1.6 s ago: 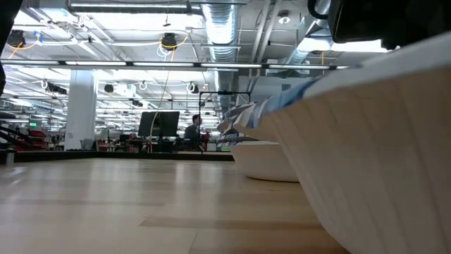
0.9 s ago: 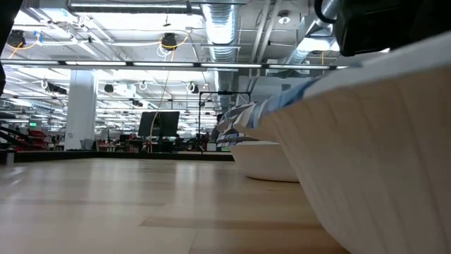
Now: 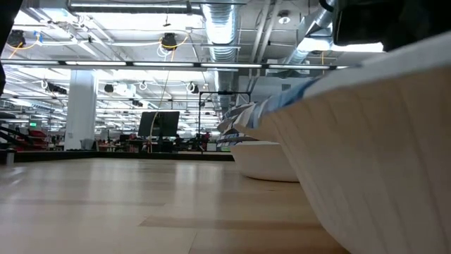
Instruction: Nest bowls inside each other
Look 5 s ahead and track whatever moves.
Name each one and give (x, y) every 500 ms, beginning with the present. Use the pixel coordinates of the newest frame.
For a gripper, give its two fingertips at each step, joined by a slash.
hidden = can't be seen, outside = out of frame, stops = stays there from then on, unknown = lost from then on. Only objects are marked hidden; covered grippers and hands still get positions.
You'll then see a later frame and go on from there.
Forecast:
blue patterned paper bowl: (398, 152) (398, 160) (398, 168) (392, 121) (369, 25) (328, 56) (316, 83) (298, 99) (294, 104) (291, 109) (287, 113)
robot's right gripper: (439, 115)/(406, 150) outside outside/(438, 205) outside (380, 51)/(380, 51) (345, 57)/(345, 58) (315, 80)/(315, 81) (296, 104)/(297, 106) (281, 109)/(282, 112) (281, 103)/(282, 107) (286, 114)/(288, 129)

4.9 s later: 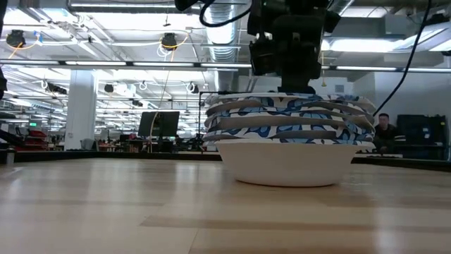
robot's left gripper: outside (209, 4)/(209, 2) outside outside outside outside outside (89, 6)/(86, 3) (108, 34)/(105, 31) (105, 24)/(102, 21) (99, 20)/(96, 17)
robot's right gripper: (286, 117)/(287, 130) (298, 101)/(300, 117) (310, 73)/(308, 82) outside outside outside outside outside outside/(371, 17) (367, 31)/(356, 47) (370, 50)/(355, 65)

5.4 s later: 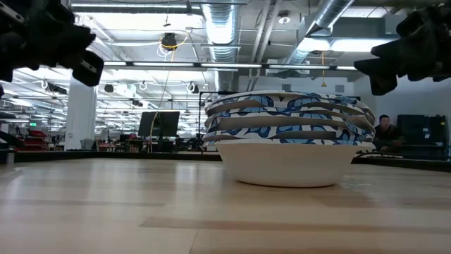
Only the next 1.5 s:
robot's left gripper: (93, 33)/(89, 30) (102, 42)/(99, 39) stops

